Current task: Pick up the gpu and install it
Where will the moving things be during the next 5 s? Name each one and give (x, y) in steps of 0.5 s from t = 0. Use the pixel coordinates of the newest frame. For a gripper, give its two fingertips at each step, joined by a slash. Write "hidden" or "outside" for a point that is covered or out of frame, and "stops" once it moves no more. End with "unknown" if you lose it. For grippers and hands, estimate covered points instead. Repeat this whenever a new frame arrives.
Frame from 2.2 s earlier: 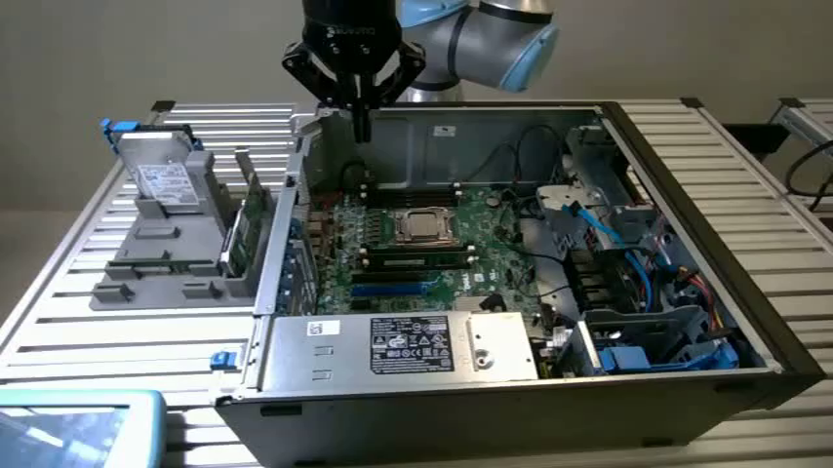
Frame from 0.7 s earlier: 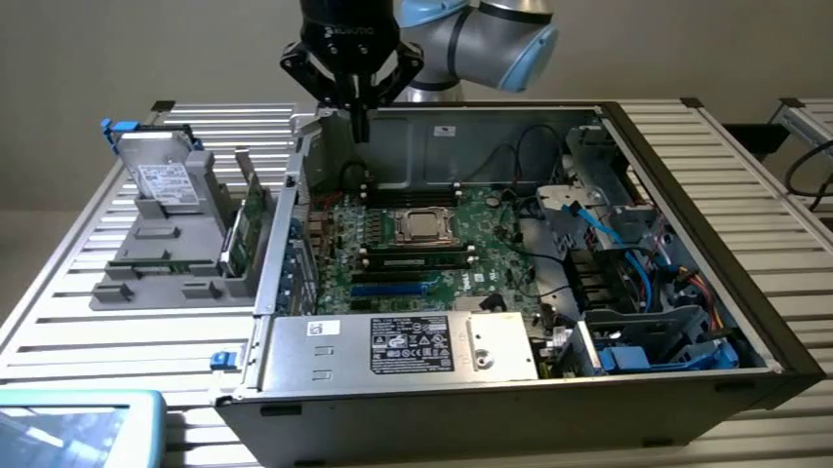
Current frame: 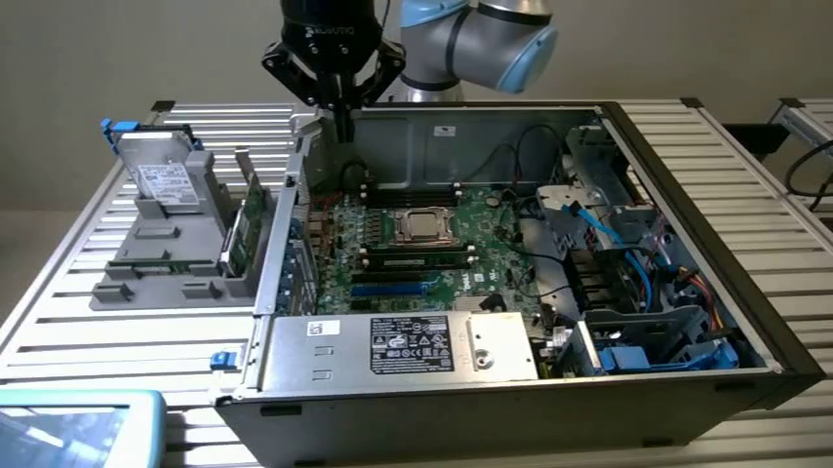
gripper: (347, 135)/(346, 134) (327, 135)/(326, 135) (306, 135)/(305, 135) (288, 135)/(286, 135) (276, 135)/(274, 135) (262, 135)/(260, 135) (248, 135)/(247, 135) (239, 134)/(237, 134) (229, 134)/(228, 134) (220, 133)/(218, 133) (210, 133)/(208, 133)

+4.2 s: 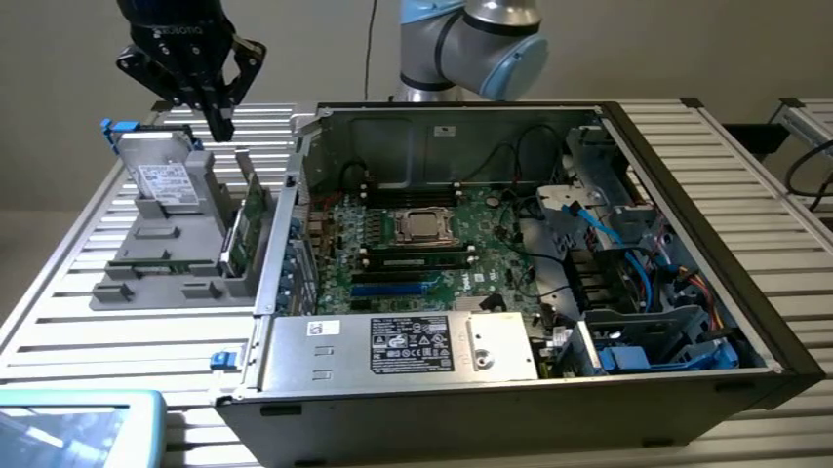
gripper: (225, 134)/(224, 134) (216, 133)/(214, 133) (206, 133)/(204, 133) (200, 133)/(198, 133) (200, 133)/(198, 133) (200, 133)/(198, 133) (200, 133)/(198, 133) (206, 133)/(191, 134) (214, 135)/(182, 136) (214, 141)/(176, 142) (216, 148)/(179, 149)

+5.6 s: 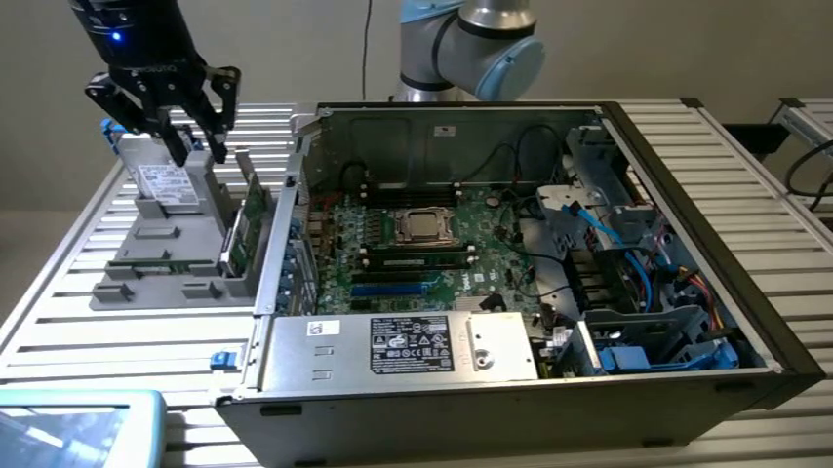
gripper: (219, 155)/(183, 157) (222, 161)/(185, 163) (223, 169)/(188, 170) (225, 176)/(190, 178) (227, 184)/(192, 185) (229, 190)/(195, 191) (230, 193)/(196, 194) (232, 197)/(198, 198) (235, 202)/(201, 204) (237, 208)/(204, 209) (240, 212)/(208, 213)

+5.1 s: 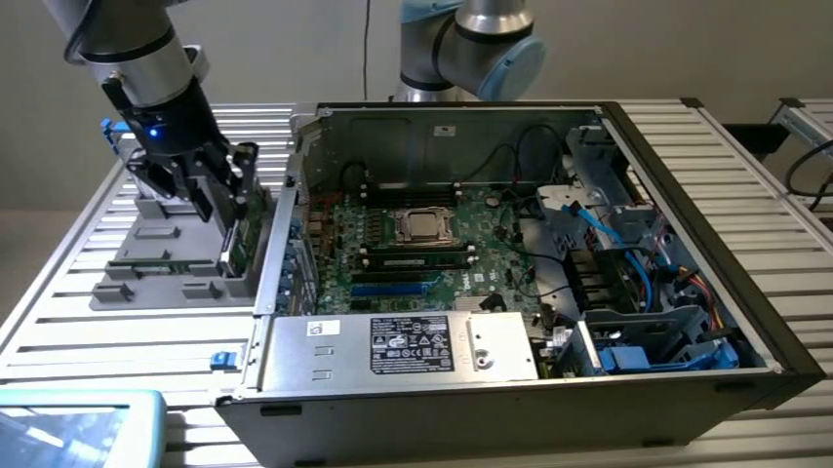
gripper: (240, 212)/(208, 213) (243, 214)/(211, 216) (245, 217)/(214, 219) (247, 219)/(216, 221) (249, 221)/(218, 223) (250, 223)/(219, 224) (251, 226)/(221, 228) stops

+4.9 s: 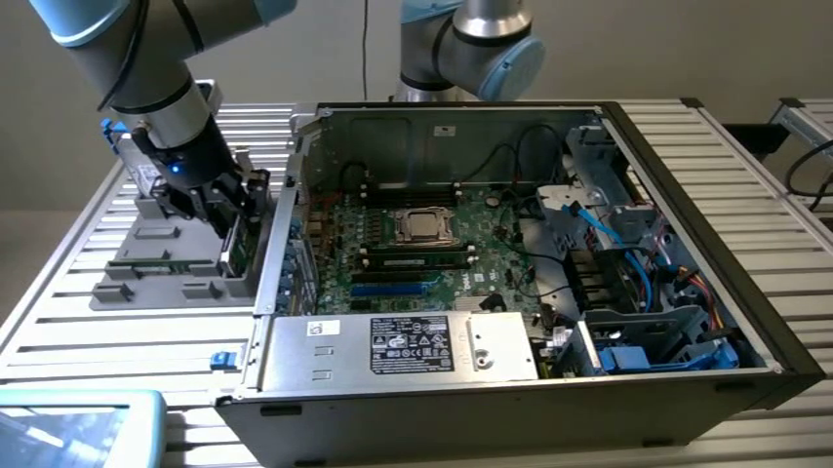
green graphics card: (246, 226) (244, 227) (243, 227) (243, 227) (238, 219) (233, 210) (228, 201) (223, 189) (218, 177) (218, 165) (218, 150)
gripper: (254, 229)/(224, 230) (252, 230)/(228, 231) (247, 231)/(233, 232) (247, 231)/(233, 232) (243, 223)/(230, 224) (239, 211)/(224, 211) (234, 198)/(219, 199) (228, 184)/(213, 185) (224, 171)/(208, 171) (224, 157)/(207, 158) (224, 142)/(207, 143)

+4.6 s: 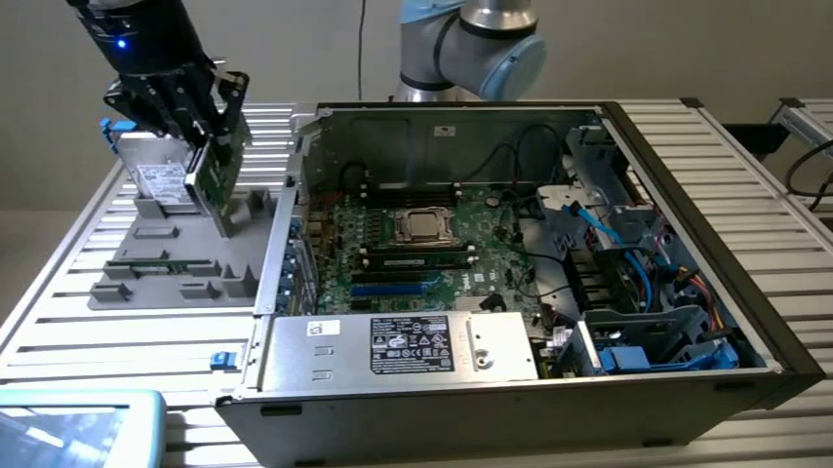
green graphics card: (217, 162) (218, 147) (222, 137) (232, 134) (241, 131) (250, 129) (263, 132) (279, 134) (298, 136) (321, 139) (346, 142)
gripper: (224, 154)/(207, 155) (224, 139)/(207, 140) (228, 123)/(210, 124) (235, 116)/(216, 116) (242, 117)/(223, 117) (256, 119)/(237, 119) (274, 121)/(255, 121) (292, 124)/(273, 123) (307, 126)/(287, 126) (327, 129)/(308, 128) (352, 130)/(332, 129)

